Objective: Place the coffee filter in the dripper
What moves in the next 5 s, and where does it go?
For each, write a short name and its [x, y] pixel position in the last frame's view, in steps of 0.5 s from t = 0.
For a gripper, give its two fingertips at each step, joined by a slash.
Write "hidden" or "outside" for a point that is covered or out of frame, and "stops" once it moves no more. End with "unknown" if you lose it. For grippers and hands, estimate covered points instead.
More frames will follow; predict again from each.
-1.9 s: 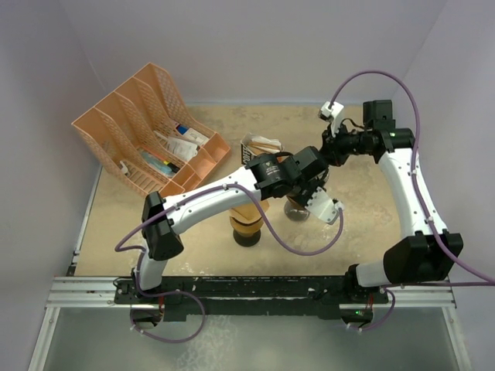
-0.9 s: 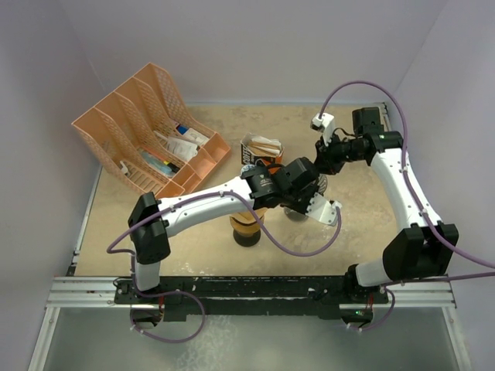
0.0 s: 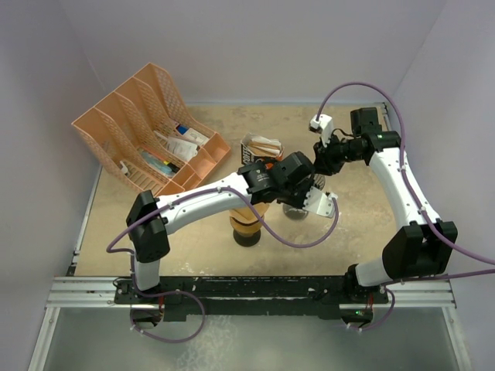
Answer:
robot's left gripper: [300, 192]/[298, 197] [299, 194]/[298, 197] [298, 195]/[297, 198] [297, 197]/[296, 200] [298, 198]/[297, 200] [300, 195]/[298, 200] [305, 193]/[300, 204] [301, 190]/[297, 203] [268, 143]/[271, 159] [201, 109]/[218, 121] [185, 110]/[206, 122]
robot's right gripper: [312, 170]/[314, 167] [310, 170]/[312, 168] [310, 170]/[311, 168] [310, 171]/[311, 168] [310, 171]/[311, 168] [312, 172]/[315, 167] [317, 168]/[324, 158] [314, 154]/[325, 138] [306, 132]/[316, 117] [298, 131]/[306, 118] [280, 138]/[286, 129]

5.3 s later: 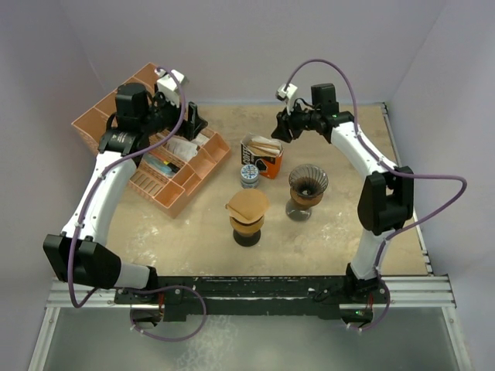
white paper coffee filter: [265, 145] [265, 145] [265, 145] [265, 144] [266, 140] [267, 138] [267, 138] [266, 134] [264, 124] [255, 129] [248, 134]
robot's left gripper: [187, 109]/[207, 122] [188, 109]/[208, 122] [187, 109]/[208, 122] [187, 109]/[208, 122] [187, 108]/[208, 122] [187, 109]/[208, 124] [187, 110]/[208, 125] [187, 111]/[207, 127] [199, 128]/[215, 148] [200, 131]/[213, 155] [202, 121]/[215, 144]
robot's right gripper: [272, 135]/[277, 128] [273, 137]/[276, 133] [272, 139]/[274, 136] [273, 139]/[274, 139] [273, 131]/[273, 131] [274, 128]/[275, 126] [274, 134]/[276, 130] [275, 130]/[275, 130] [277, 111]/[277, 111] [268, 116]/[268, 116] [266, 120]/[266, 120]

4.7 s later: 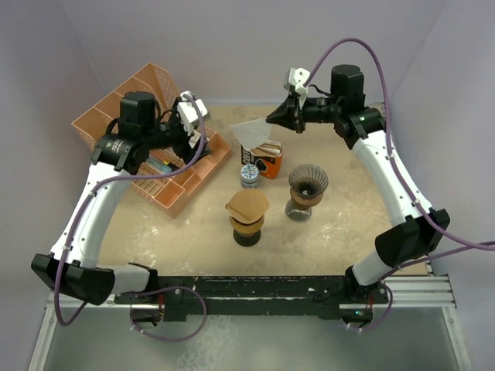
white paper coffee filter: [251, 132] [246, 136] [237, 145] [236, 147] [235, 146] [227, 146] [223, 139] [224, 138] stops
robot's left gripper: [199, 126]/[212, 150] [204, 123]/[217, 146] [211, 127]/[221, 153] [219, 136]/[224, 151] [225, 144]/[226, 149] [218, 151]/[218, 152] [207, 140]/[208, 141] [214, 144]/[214, 145] stops
robot's right gripper: [266, 118]/[267, 118] [262, 123]/[262, 123] [248, 132]/[248, 132] [247, 136]/[247, 136] [248, 134]/[248, 134] [248, 146]/[248, 130] [248, 135]/[251, 109] [247, 142]/[250, 123] [247, 143]/[249, 129] [244, 147]/[245, 133] [244, 149]/[244, 136]

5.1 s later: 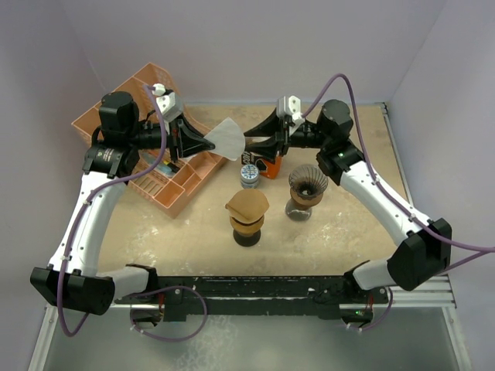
white paper coffee filter: [227, 140] [227, 140] [227, 140] [227, 138] [228, 138] [235, 137] [272, 125] [299, 134] [309, 160] [313, 171] [314, 178]
robot's left gripper: [215, 143]/[215, 144] [215, 143]/[215, 144] [216, 142]/[216, 143] [216, 141]/[216, 142] [216, 140]/[216, 141] [211, 125]/[215, 137] [198, 109]/[211, 128] [192, 108]/[207, 127] [203, 113]/[216, 133] [212, 120]/[225, 141] [219, 120]/[230, 141]
robot's right gripper: [243, 147]/[243, 134] [242, 148]/[241, 135] [241, 142]/[240, 133] [240, 144]/[239, 140] [239, 141]/[239, 141] [250, 136]/[250, 136] [292, 121]/[292, 121] [311, 135]/[311, 135] [325, 160]/[325, 160] [327, 172]/[327, 171] [323, 173]/[324, 172]

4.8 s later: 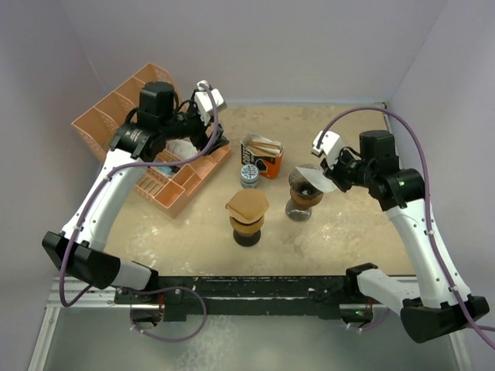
white paper coffee filter: [316, 179] [312, 177] [308, 175] [305, 173] [307, 174] [309, 174] [309, 174] stops
robot's left gripper: [217, 119]/[229, 141] [220, 121]/[231, 142] [227, 125]/[237, 147] [244, 138]/[249, 163] [283, 158]/[280, 184] [294, 170]/[287, 196] [302, 170]/[294, 195] [304, 175]/[295, 198] [310, 188]/[301, 209] [307, 196]/[298, 215] [308, 197]/[299, 216]
robot's right gripper: [326, 173]/[326, 173] [320, 170]/[323, 166] [315, 169]/[320, 160] [310, 167]/[317, 155] [305, 167]/[311, 157] [303, 168]/[308, 159] [303, 168]/[307, 160] [308, 163]/[313, 155] [313, 162]/[319, 153] [316, 167]/[323, 158] [317, 170]/[324, 160]

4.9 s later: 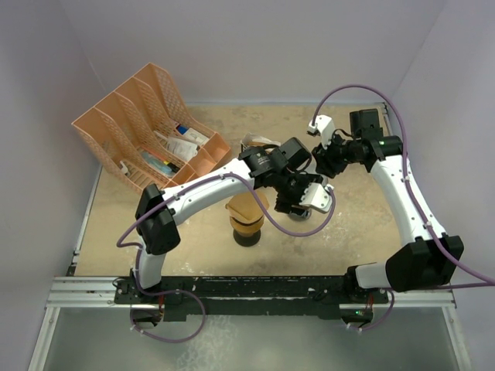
robot's left gripper: [308, 197]/[299, 216] [308, 197]/[299, 217] [308, 197]/[299, 217] [308, 197]/[299, 217] [307, 195]/[297, 217] [306, 195]/[296, 217] [305, 197]/[295, 219] [308, 191]/[298, 214] [307, 188]/[297, 212] [298, 170]/[290, 197] [285, 151]/[282, 179]
robot's right gripper: [317, 170]/[324, 160] [317, 171]/[324, 161] [317, 172]/[324, 161] [317, 172]/[324, 162] [316, 167]/[324, 156] [315, 168]/[323, 157] [315, 177]/[322, 166] [314, 174]/[323, 161] [313, 169]/[325, 153] [312, 160]/[325, 141] [311, 152]/[327, 132]

